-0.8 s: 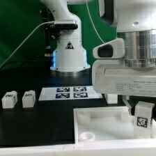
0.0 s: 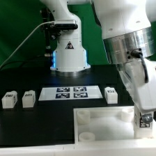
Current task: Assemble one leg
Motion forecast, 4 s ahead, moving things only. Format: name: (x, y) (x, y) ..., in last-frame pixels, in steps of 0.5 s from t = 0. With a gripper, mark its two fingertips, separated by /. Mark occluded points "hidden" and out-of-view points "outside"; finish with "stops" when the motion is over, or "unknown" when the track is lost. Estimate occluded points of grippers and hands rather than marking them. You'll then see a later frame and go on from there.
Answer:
white table leg with marker: (144, 120) (144, 120) (144, 120) (144, 120) (142, 120) (138, 120) (135, 120) stops
white square tabletop: (115, 125) (115, 125) (115, 125) (115, 125) (114, 124) (111, 124) (108, 124) stops
gripper: (143, 115)/(147, 120) (140, 114)/(155, 124) (132, 117)/outside (129, 118)/outside (135, 117)/(151, 118) (128, 117)/(144, 119) (123, 116)/(149, 120) (120, 108)/(155, 111) (120, 109)/(155, 112)

